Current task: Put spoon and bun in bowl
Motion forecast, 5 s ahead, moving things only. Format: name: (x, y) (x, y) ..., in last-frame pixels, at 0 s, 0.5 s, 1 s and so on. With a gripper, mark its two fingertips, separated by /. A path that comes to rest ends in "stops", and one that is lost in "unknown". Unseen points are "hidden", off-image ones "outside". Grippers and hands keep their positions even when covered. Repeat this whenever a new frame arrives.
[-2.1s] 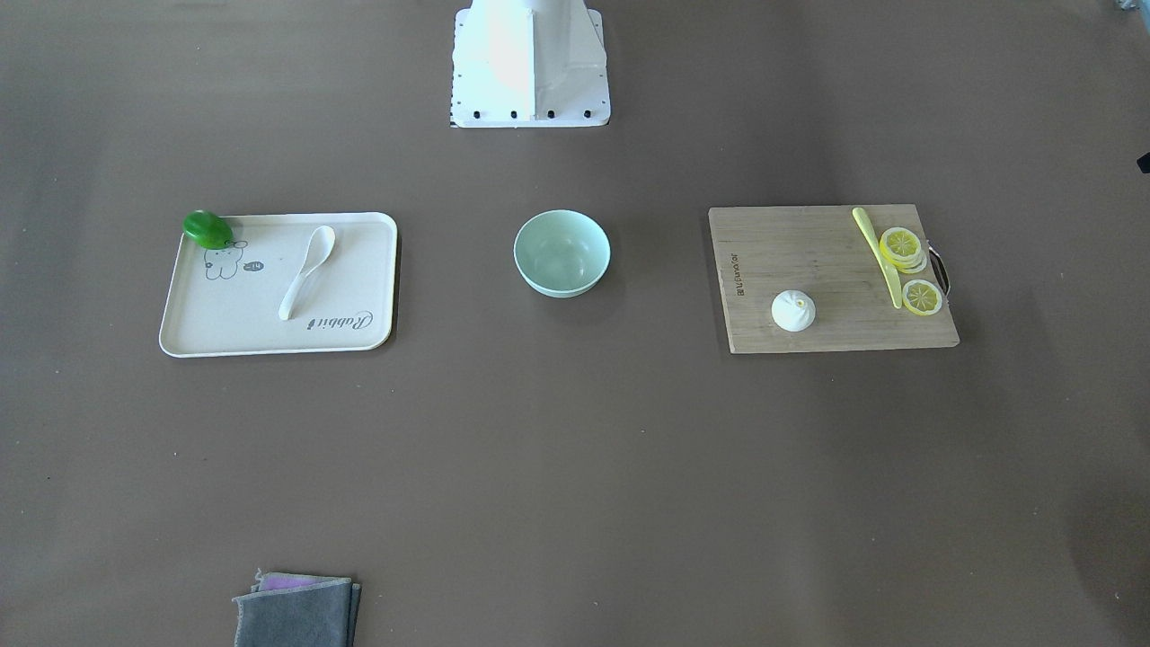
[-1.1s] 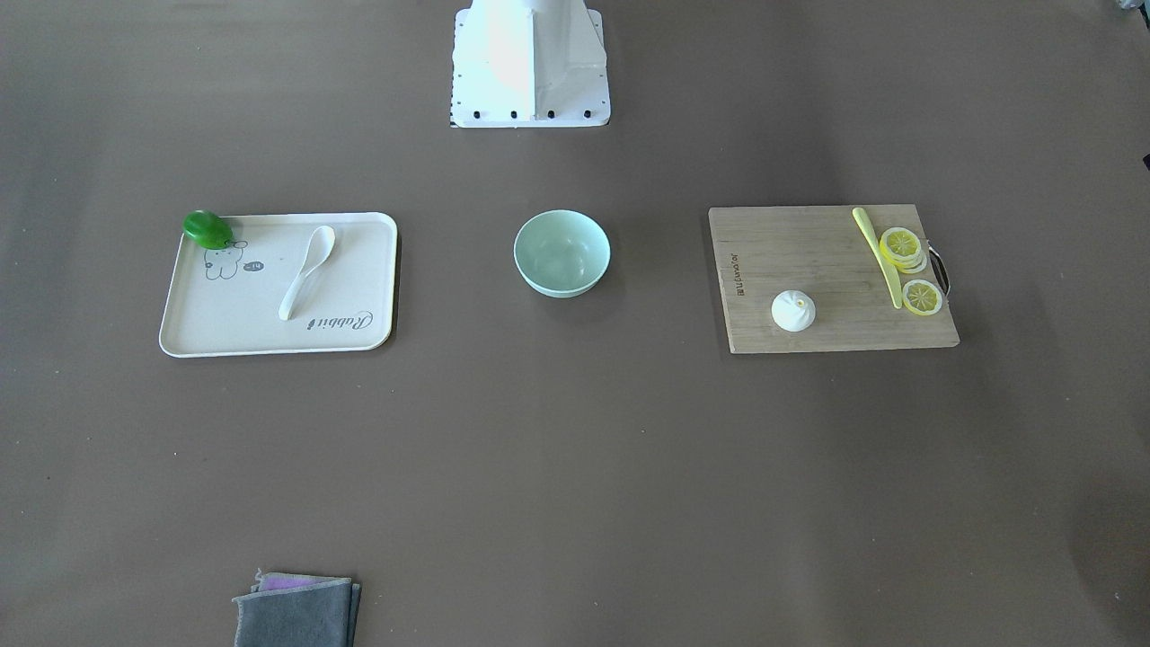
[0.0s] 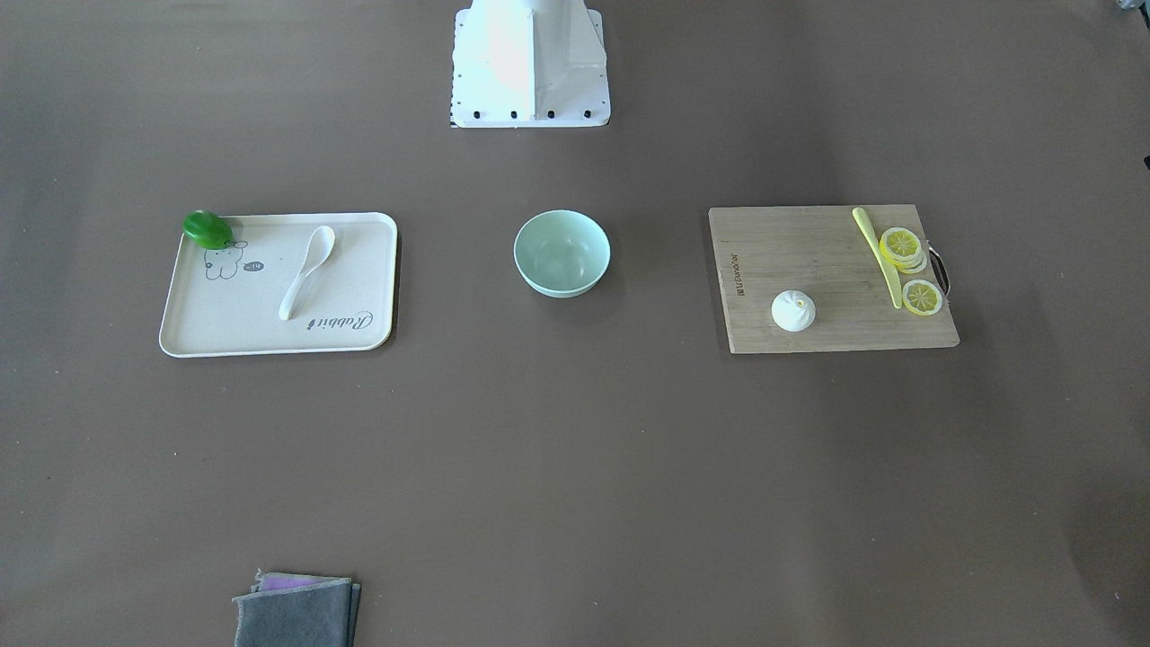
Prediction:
white ceramic spoon: (309, 268) (309, 268) (309, 268) (309, 268) (309, 268) (309, 268) (309, 268) (310, 267) (319, 265) (337, 259) (394, 247)
robot's left gripper: outside outside outside/(1148, 172) outside/(1147, 172) outside/(1147, 172) outside/(1147, 173) outside/(1148, 174) outside/(1148, 174) outside/(1146, 176) (1139, 199)/(1085, 204) (1024, 239)/(965, 246)
robot's right gripper: outside outside outside (93, 262)/(28, 258) (254, 264)/(192, 252) (312, 270)/(250, 259) (319, 292)/(265, 280) (313, 292)/(283, 285) (310, 286)/(301, 284) (341, 282)/(332, 279) (402, 268)/(394, 264)

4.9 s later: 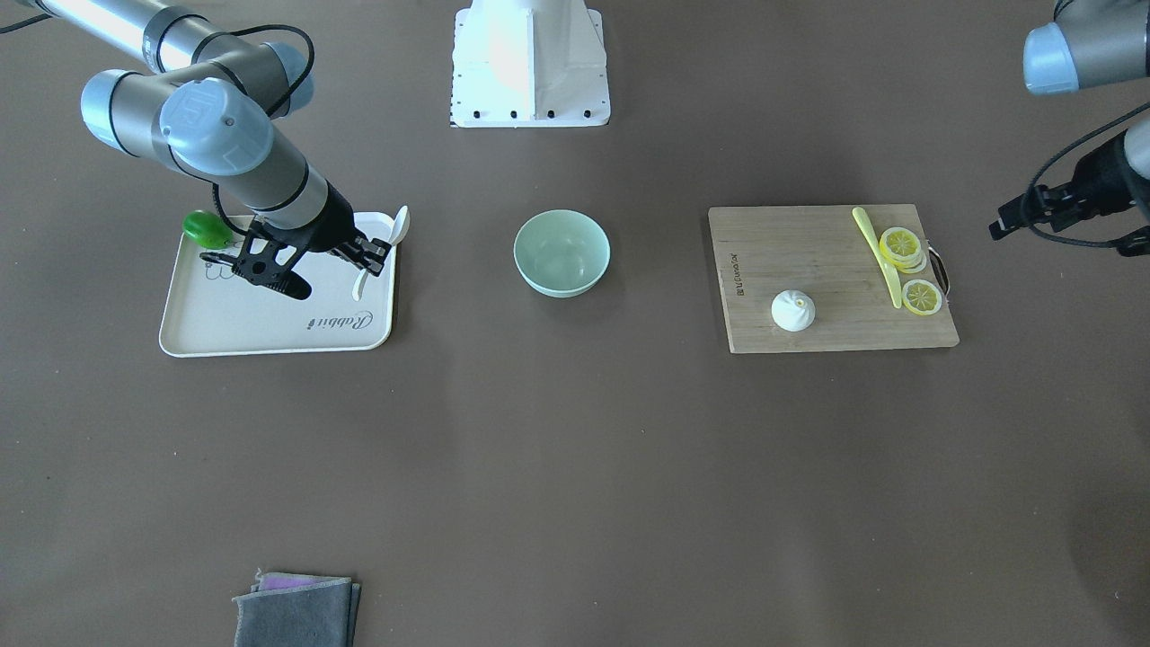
white ceramic spoon: (383, 248) (471, 238) (508, 251) (539, 267) (551, 268) stops
white steamed bun: (792, 311) (792, 311) (792, 311) (792, 311) (792, 311) (792, 311) (792, 313) (752, 294) (679, 266) (585, 232) (569, 234)
robot's left gripper: (1037, 235)/(979, 242) (942, 257)/(883, 265) (905, 256)/(847, 266) (863, 250)/(806, 261) (821, 265)/(764, 275) (821, 284)/(763, 290) (802, 299)/(778, 301) (768, 288)/(761, 290) (667, 245)/(661, 247) (576, 216)/(571, 218) (587, 215)/(553, 225)
robot's right gripper: (393, 270)/(384, 266) (468, 259)/(460, 254) (506, 264)/(499, 259) (517, 278)/(509, 271) (519, 289)/(494, 265) (488, 284)/(449, 249) (460, 280)/(419, 246) (419, 265)/(377, 233) (371, 267)/(327, 236) (334, 272)/(286, 244) (315, 279)/(267, 250)

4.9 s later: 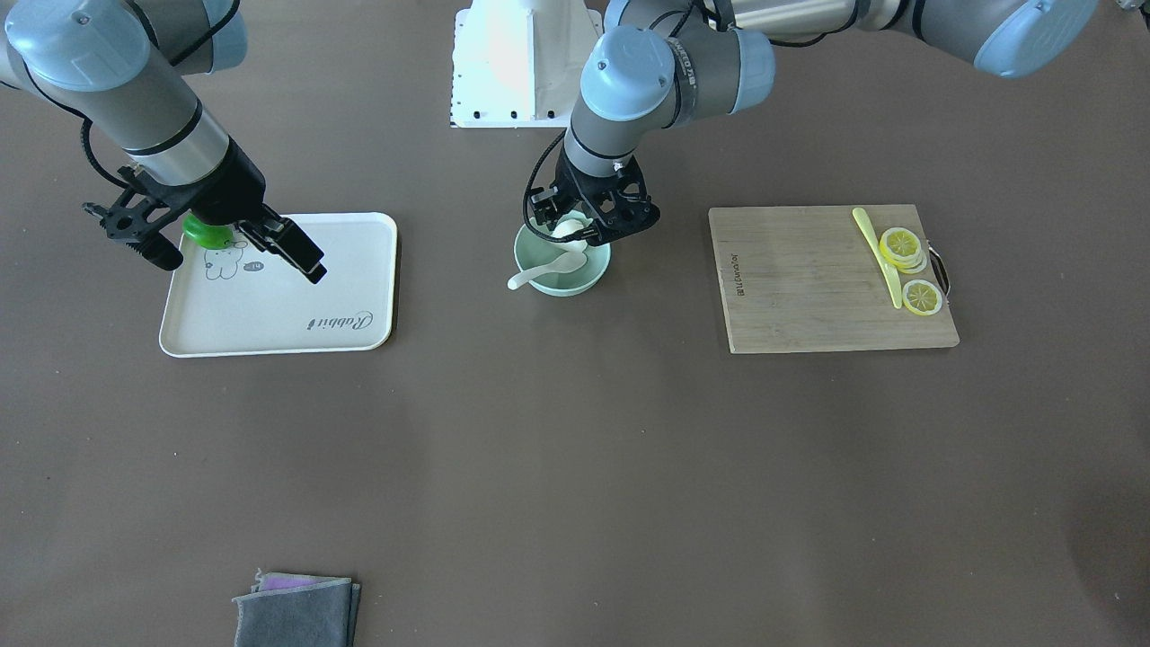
robot's left gripper: (579, 214)/(550, 224) (691, 231)/(630, 243) (883, 282)/(810, 279) (1088, 285)/(1007, 273) outside outside outside outside outside outside outside
robot's right gripper: (319, 278)/(271, 249) (267, 290)/(214, 265) (160, 307)/(104, 286) (45, 290)/outside outside outside outside outside outside outside outside

